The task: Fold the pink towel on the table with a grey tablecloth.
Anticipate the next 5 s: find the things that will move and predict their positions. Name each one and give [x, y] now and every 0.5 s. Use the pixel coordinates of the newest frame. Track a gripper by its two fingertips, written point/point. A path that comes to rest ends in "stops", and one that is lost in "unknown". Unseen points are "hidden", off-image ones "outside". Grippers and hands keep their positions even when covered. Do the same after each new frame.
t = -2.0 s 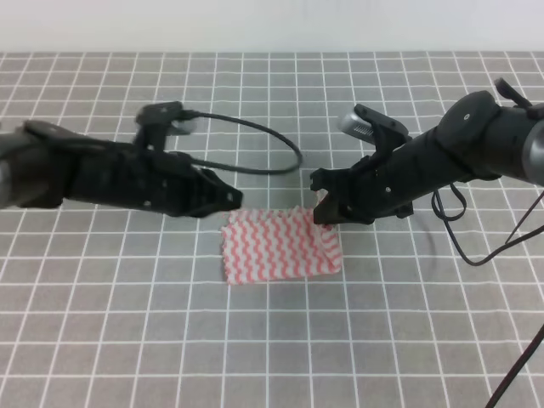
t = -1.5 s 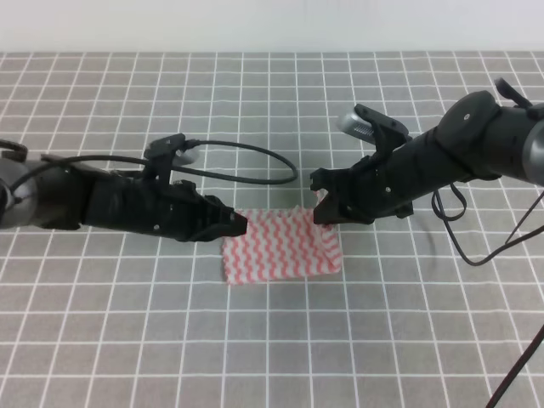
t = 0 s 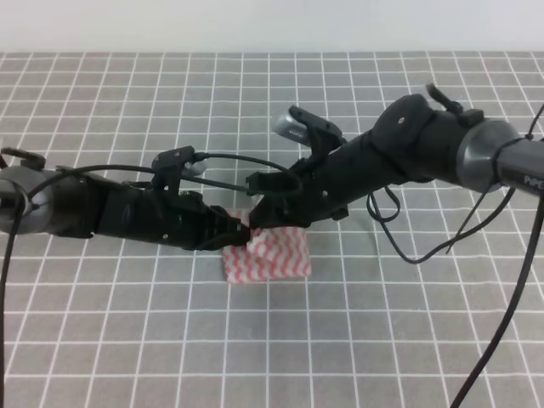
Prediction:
left gripper: [250, 230]/[247, 241] [238, 222]/[235, 232] [224, 214]/[221, 224] [237, 227]/[235, 237] [237, 227]/[234, 237] [229, 215]/[227, 225] [219, 196]/[217, 207] [234, 201]/[231, 212] [254, 217]/[251, 227] [256, 230]/[253, 240] [257, 225]/[254, 235]
right gripper: [252, 217]/[252, 225] [251, 221]/[252, 229] [250, 221]/[251, 229] [250, 221]/[251, 229] [238, 228]/[240, 236] [235, 228]/[237, 237] [234, 224]/[235, 236] [247, 216]/[247, 228] [274, 213]/[276, 225] [280, 222]/[281, 234] [276, 244]/[280, 255]

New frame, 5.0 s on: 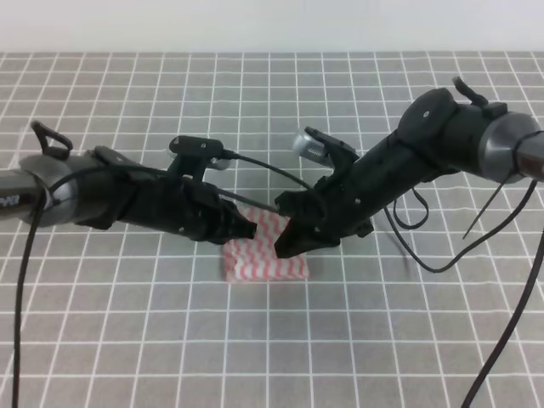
left gripper: [257, 225]/[254, 235] [259, 221]/[257, 231] [277, 241]/[273, 251] [262, 230]/[256, 242] [252, 220]/[246, 233] [251, 213]/[245, 224] [214, 194]/[213, 218] [123, 159]/[133, 216] [27, 243]/[36, 317] [4, 329]/[17, 341] [8, 337]/[25, 348]
right gripper: [276, 244]/[280, 255] [280, 263]/[284, 273] [276, 258]/[281, 268] [276, 256]/[281, 267] [277, 252]/[281, 262] [277, 241]/[282, 251] [293, 226]/[298, 239] [332, 204]/[339, 225] [439, 226]/[440, 247] [518, 259]/[513, 281] outside

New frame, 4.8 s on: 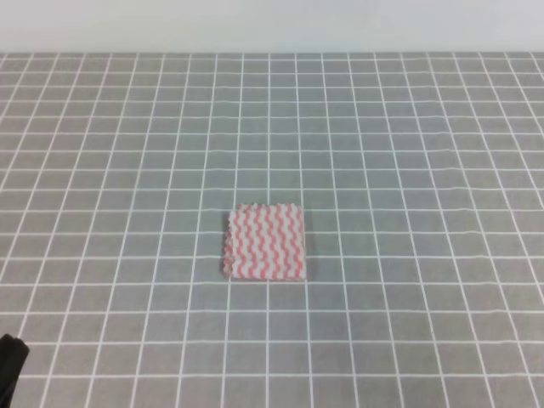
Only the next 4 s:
left gripper: [8, 337]/[25, 348] [8, 337]/[25, 348] [8, 336]/[25, 347] [8, 336]/[25, 347] [8, 336]/[25, 347] [7, 336]/[22, 346] [1, 336]/[13, 343] outside outside

